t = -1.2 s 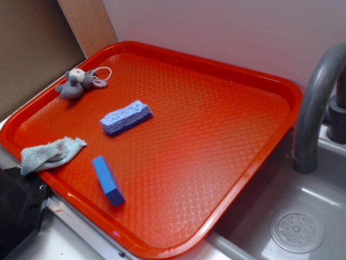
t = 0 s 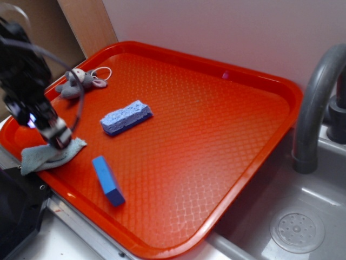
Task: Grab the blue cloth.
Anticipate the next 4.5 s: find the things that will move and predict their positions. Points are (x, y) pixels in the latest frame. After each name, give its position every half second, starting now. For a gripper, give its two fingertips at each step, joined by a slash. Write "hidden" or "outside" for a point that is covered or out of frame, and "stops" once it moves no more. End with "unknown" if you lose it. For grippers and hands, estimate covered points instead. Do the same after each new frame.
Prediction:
light blue cloth: (52, 155) (50, 157) (51, 157) (51, 157) (52, 156) (51, 155) (48, 153) (39, 133) (43, 79) (65, 8)
robot's right gripper: (35, 117)/(61, 132) (56, 135)/(81, 152) (52, 132)/(78, 149) (17, 82)/(52, 93) (25, 123)/(55, 138) (43, 145)/(70, 164) (47, 147)/(69, 165) (48, 139)/(59, 147) (47, 66)/(57, 71) outside

